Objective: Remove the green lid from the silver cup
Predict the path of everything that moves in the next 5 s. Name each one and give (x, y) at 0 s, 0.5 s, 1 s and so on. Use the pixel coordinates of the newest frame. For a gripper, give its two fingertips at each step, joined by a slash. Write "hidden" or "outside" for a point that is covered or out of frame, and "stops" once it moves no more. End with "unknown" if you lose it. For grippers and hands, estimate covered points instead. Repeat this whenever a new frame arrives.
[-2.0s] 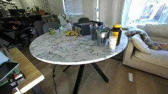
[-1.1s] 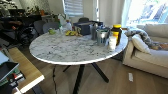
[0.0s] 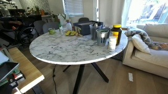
gripper: outside outside outside outside outside (84, 3)/(82, 0) (90, 6)/(86, 4) (105, 17)/(98, 15) (109, 18)/(101, 16) (108, 25)/(102, 21) (107, 25)/(100, 20)

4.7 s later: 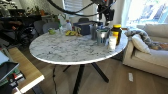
gripper: (106, 26)/(100, 20) (106, 25)/(100, 20) (106, 25)/(100, 20) (106, 25)/(100, 20) (106, 26)/(100, 20) (106, 27)/(100, 21) (105, 28)/(99, 23) (106, 30)/(101, 26) (107, 32)/(103, 28) (107, 32)/(104, 29) (106, 31)/(105, 31)

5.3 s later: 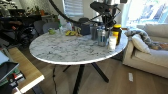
green lid: (103, 30) (104, 31) (104, 31) (104, 31) (104, 31) (103, 32) (103, 32) (103, 32) (103, 32) (104, 32) (107, 32)
gripper: (106, 31)/(106, 31) (108, 33)/(105, 30) (111, 28)/(103, 24) (109, 28)/(104, 26) (105, 30)/(105, 30) (102, 34)/(102, 34) (104, 30)/(104, 30) (104, 25)/(103, 24) (101, 29)/(101, 29) (99, 33)/(99, 33) (105, 35)/(105, 35)

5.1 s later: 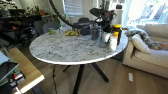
gripper: (105, 36)/(105, 36) (105, 34)/(105, 34) (104, 27)/(104, 27) (102, 28)/(102, 27) (103, 30)/(103, 30) (102, 33)/(102, 33) (102, 35)/(102, 35) (103, 35)/(103, 35) (103, 33)/(103, 33) (103, 32)/(103, 32) (103, 27)/(103, 27)

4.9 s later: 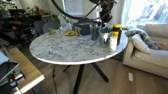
green lid: (106, 31) (106, 31) (106, 31) (106, 31) (106, 31) (106, 31) (106, 31) (107, 30) (108, 29) (105, 19) (87, 20)
gripper: (103, 27)/(103, 27) (105, 24)/(102, 22) (110, 22)/(100, 20) (114, 21)/(100, 19) (115, 24)/(101, 22) (109, 26)/(98, 24) (112, 28)/(101, 26) (108, 32)/(103, 31) (108, 30)/(108, 30) (106, 19)/(105, 19) (89, 19)/(88, 19)

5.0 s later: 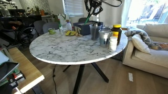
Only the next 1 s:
green lid: (87, 20) (87, 27) (85, 38)
gripper: (89, 19)/(88, 19) (88, 26)/(88, 26) (91, 31)/(88, 29)

